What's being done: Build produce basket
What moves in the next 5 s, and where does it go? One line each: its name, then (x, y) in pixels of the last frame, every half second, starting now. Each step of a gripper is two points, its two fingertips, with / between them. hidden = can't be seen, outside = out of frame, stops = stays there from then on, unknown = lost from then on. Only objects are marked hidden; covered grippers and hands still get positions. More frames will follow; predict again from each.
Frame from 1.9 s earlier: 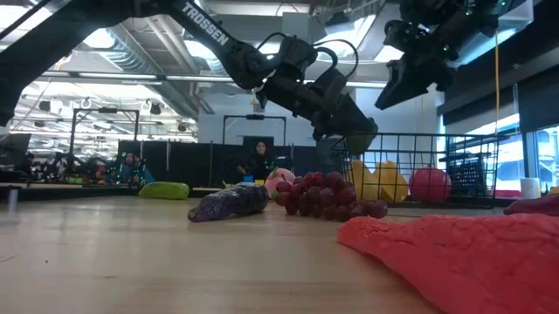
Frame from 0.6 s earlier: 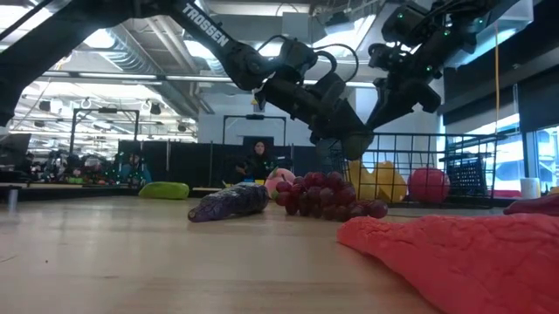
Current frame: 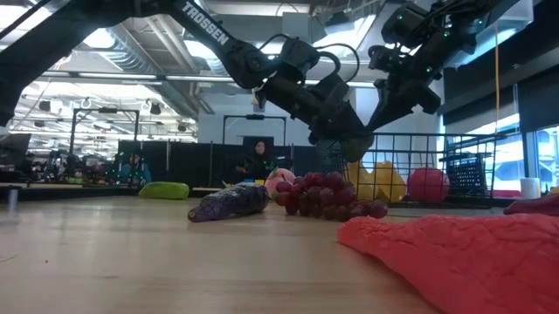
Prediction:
dark green avocado: (355, 146) (355, 146) (355, 147) (355, 147) (355, 147) (354, 146) (353, 145) (352, 145) (352, 145) (360, 173) (366, 186)
robot's left gripper: (363, 141)/(370, 135) (366, 140)/(372, 135) (365, 142)/(371, 136) (365, 142)/(371, 136) (365, 142)/(371, 136) (365, 142)/(371, 136) (361, 142)/(369, 131) (362, 140)/(371, 127) (360, 138)/(370, 126) (366, 121)/(376, 108) (360, 114)/(370, 104)

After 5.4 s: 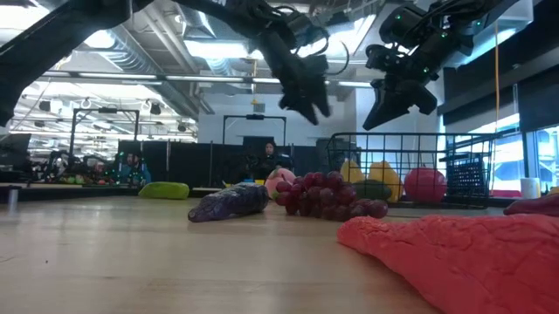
robot's left gripper: (321, 122)/(332, 115) (293, 119)/(300, 106) (277, 100)/(282, 84) (244, 80)/(245, 60) (205, 70)/(206, 47) (187, 85)/(191, 63) (188, 85)/(191, 63) (203, 91)/(213, 73) (249, 138)/(252, 134) (262, 148)/(266, 153) (263, 151)/(266, 159)
robot's right gripper: (365, 128)/(364, 128) (364, 128)/(364, 128) (371, 110)/(371, 110) (412, 52)/(411, 54) (423, 22)/(422, 24) (423, 12)/(422, 13) (475, 13)/(475, 13) (505, 40)/(505, 40) (498, 44)/(498, 44) (488, 50)/(488, 51) (480, 56)/(480, 56)

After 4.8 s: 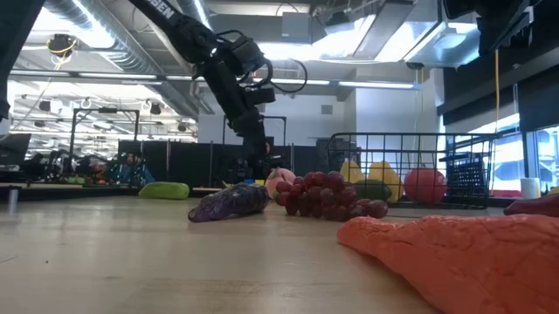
robot's left gripper: (264, 149)/(267, 154) (264, 154)/(266, 161) (266, 169)/(268, 175) (272, 167)/(275, 173) (268, 170)/(270, 175) (271, 171)/(271, 175) (269, 172)/(270, 175) (269, 174)/(269, 179) stops
robot's right gripper: (484, 54)/(484, 54) (480, 56)/(480, 56) (478, 58)/(478, 58) (476, 57)/(476, 58) (476, 57)/(476, 58) (476, 58)/(476, 58) (474, 59)/(474, 59) (470, 60)/(470, 60) stops

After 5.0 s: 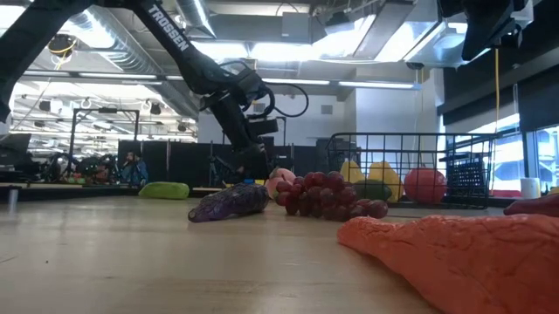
pink peach: (281, 184) (281, 184) (283, 184) (283, 184) (283, 184) (283, 184) (281, 176) (279, 168) (295, 145) (321, 112) (348, 79)
robot's left gripper: (269, 176)/(269, 178) (268, 179)/(268, 181) (268, 178)/(268, 179) (269, 178)/(269, 179) (270, 178)/(270, 179) (270, 178)/(271, 179) (270, 178)/(270, 178) (271, 160)/(271, 160) (274, 127)/(274, 127) (296, 81)/(296, 81) (336, 63)/(336, 63)
robot's right gripper: (466, 58)/(466, 58) (466, 58)/(466, 58) (465, 57)/(465, 57) (466, 57)/(466, 57) (466, 57)/(466, 58) (466, 57)/(466, 58) (466, 58)/(466, 58) (466, 58)/(466, 58) (459, 61)/(459, 61) (448, 60)/(448, 60) (443, 58)/(443, 58)

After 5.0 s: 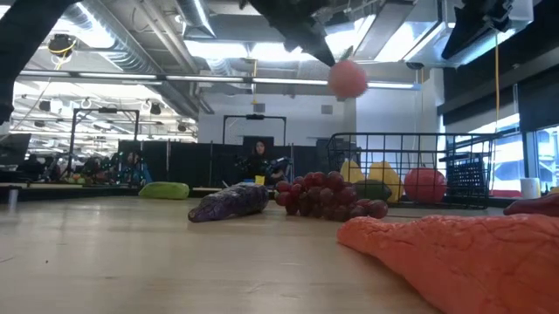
pink peach: (348, 79) (377, 121) (395, 151) (396, 160) (409, 172) (427, 186) (431, 187) stops
robot's left gripper: (336, 63)/(336, 63) (367, 106)/(367, 106) (389, 133)/(389, 133) (392, 140)/(392, 140) (393, 139)/(393, 139) (395, 137)/(395, 140) (370, 93)/(371, 94) (312, 94)/(314, 93) (261, 119)/(263, 118) (247, 89)/(249, 88) (210, 58)/(211, 57)
robot's right gripper: (443, 58)/(443, 58) (443, 58)/(443, 58) (442, 57)/(442, 57) (442, 57)/(442, 57) (443, 58)/(443, 58) (443, 58)/(443, 58) (434, 42)/(434, 42) (434, 28)/(434, 28) (464, 37)/(464, 37) (503, 35)/(503, 35) (501, 23)/(501, 23)

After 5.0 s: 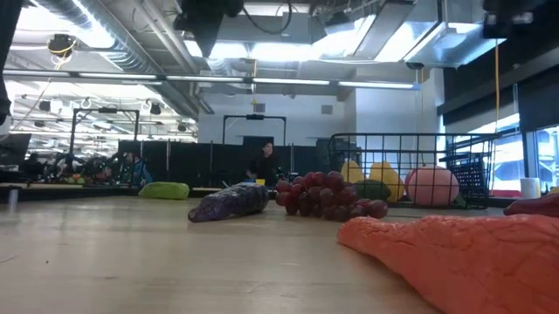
robot's left gripper: (210, 58)/(211, 57) (202, 40)/(203, 38) (199, 36)/(200, 34) stops
robot's right gripper: (501, 23)/(501, 23) (382, 31)/(383, 38) (291, 88)/(297, 100) (280, 153)/(287, 160) (282, 170)/(290, 175) (286, 181)/(290, 183) (293, 165)/(293, 165) (300, 120)/(300, 120) (288, 124)/(296, 131) (280, 161)/(290, 167) (278, 175)/(287, 179)

